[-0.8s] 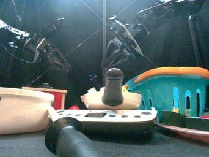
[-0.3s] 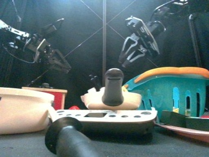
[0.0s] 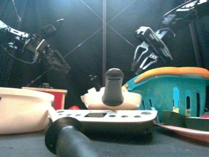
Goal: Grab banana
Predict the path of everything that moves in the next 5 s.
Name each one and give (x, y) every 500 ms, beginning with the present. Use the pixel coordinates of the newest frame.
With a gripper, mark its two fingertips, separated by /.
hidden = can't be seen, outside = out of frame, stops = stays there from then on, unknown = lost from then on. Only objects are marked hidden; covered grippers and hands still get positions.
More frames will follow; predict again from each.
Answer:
yellow banana: (169, 112) (169, 112) (169, 112) (169, 112) (169, 112) (169, 111) (169, 111) (170, 110) (169, 110) (167, 111) (167, 106)
teal basket with orange handles: (169, 94) (169, 94) (169, 94) (169, 94) (169, 94) (169, 94) (168, 94) (167, 94) (166, 94) (164, 94) (164, 94)
right gripper: (132, 70)/(137, 74) (145, 76)/(151, 80) (153, 87)/(162, 90) (157, 99)/(170, 100) (155, 105)/(170, 105) (153, 110)/(171, 109) (154, 111)/(170, 111) (158, 111)/(170, 110) (158, 111)/(168, 110) (158, 112)/(165, 111) (158, 108)/(165, 107)

